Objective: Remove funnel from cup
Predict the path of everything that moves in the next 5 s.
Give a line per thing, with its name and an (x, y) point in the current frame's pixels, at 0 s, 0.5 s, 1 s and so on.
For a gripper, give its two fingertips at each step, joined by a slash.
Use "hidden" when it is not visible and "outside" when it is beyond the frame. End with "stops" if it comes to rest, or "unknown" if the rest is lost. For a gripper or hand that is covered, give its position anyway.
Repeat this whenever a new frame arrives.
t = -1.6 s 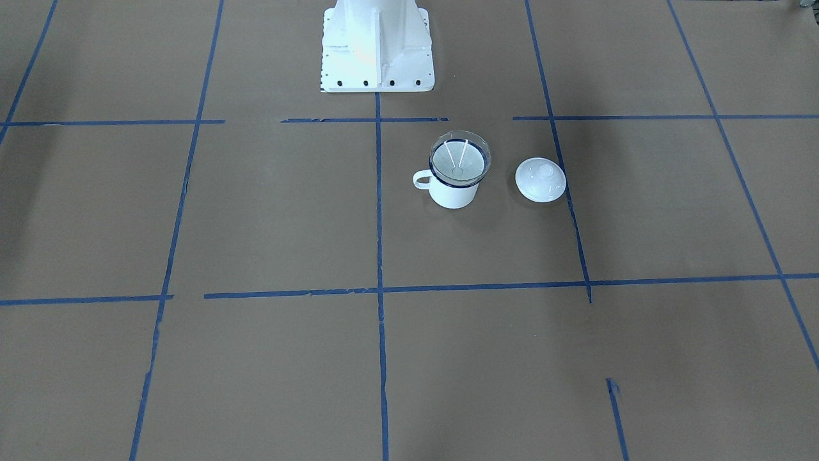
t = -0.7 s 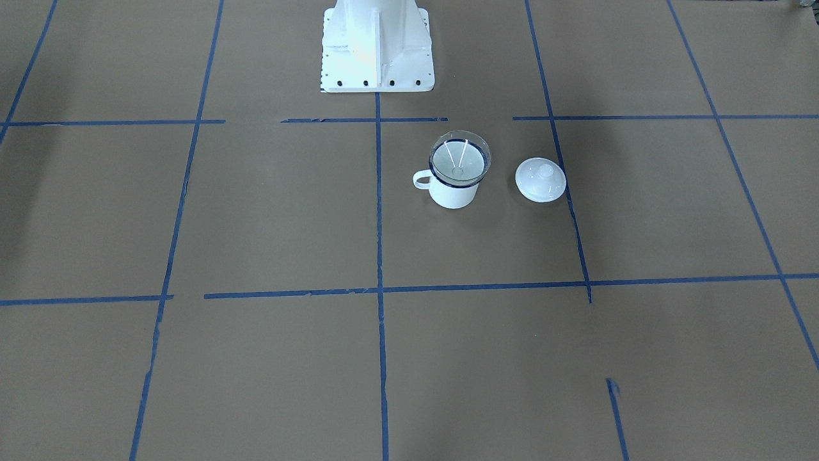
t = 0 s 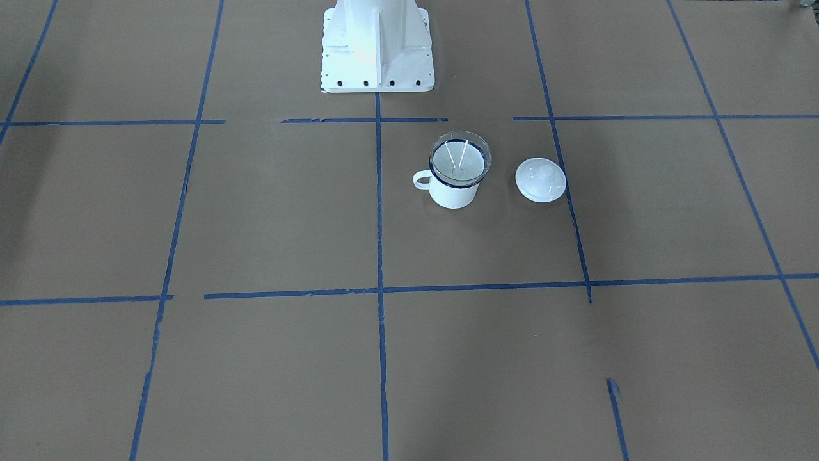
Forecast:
clear plastic funnel: (459, 161) (459, 161) (459, 161) (459, 161) (459, 161) (459, 161) (459, 161) (459, 161) (482, 141) (498, 143) (506, 222)
robot's left gripper: outside (733, 217)/(678, 191) (548, 190)/(501, 175) (458, 162)/(409, 163) (450, 161)/(405, 166) (458, 163)/(415, 169) (445, 167)/(428, 170) (435, 162)/(433, 163) (449, 137)/(447, 138) (465, 159)/(463, 160) (478, 261)/(476, 262)

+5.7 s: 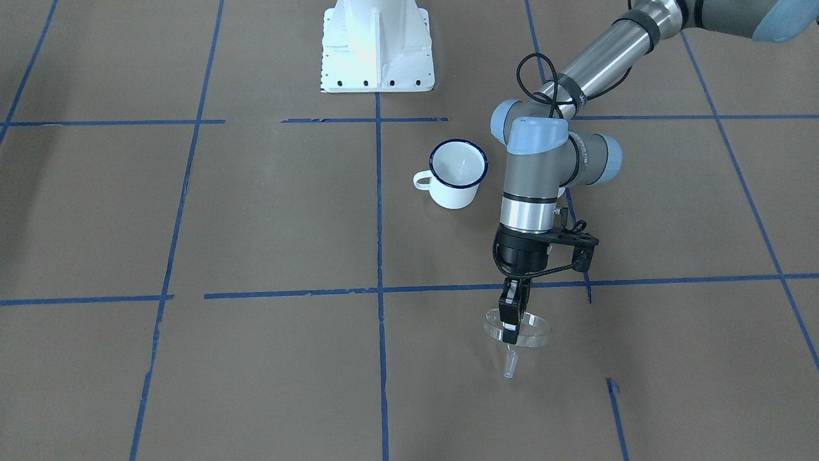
robot's left gripper: (512, 343)/(512, 344) (516, 350)/(515, 351) (513, 336)/(501, 346) (518, 293)/(486, 302) (557, 220)/(504, 222) (615, 179)/(560, 174) (601, 180)/(555, 175) (572, 179)/(531, 173) (569, 179)/(531, 173) (555, 180)/(540, 178) (557, 177)/(541, 175)

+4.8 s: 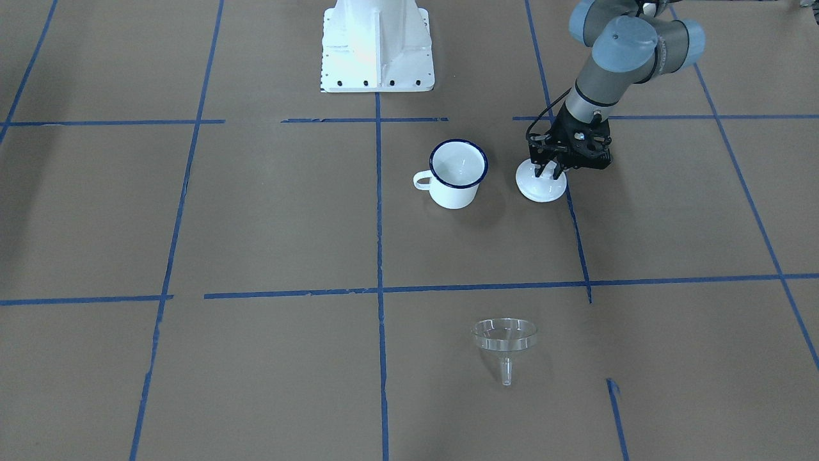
white round lid: (540, 179) (542, 162) (506, 136) (475, 144) (453, 165) (457, 165) stops
robot's left gripper: (555, 179)/(540, 178) (564, 161)/(548, 160) (534, 128)/(515, 128) (470, 136)/(452, 137) (466, 162)/(449, 164) (471, 159)/(454, 161) (473, 158)/(456, 159) (473, 156)/(456, 157) (473, 156)/(457, 157) (473, 155)/(455, 157) (487, 151)/(445, 154)

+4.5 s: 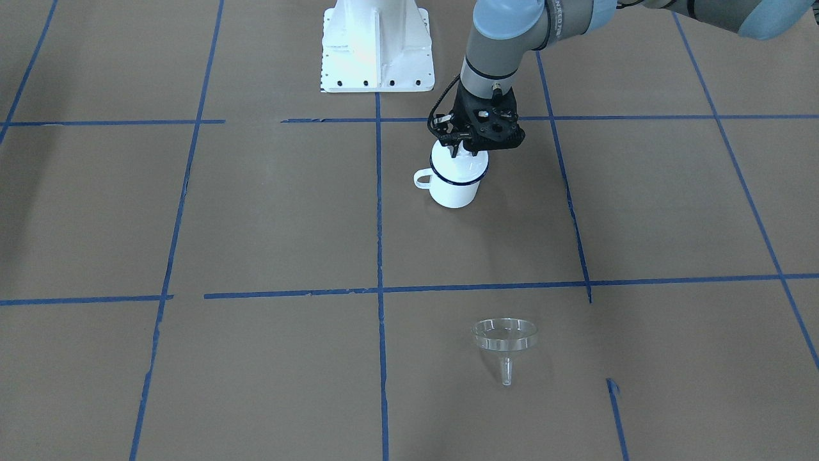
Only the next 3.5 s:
robot's left gripper: (474, 155)/(455, 157) (488, 150)/(444, 153) (558, 159)/(505, 153) (759, 175)/(696, 166) outside outside stops

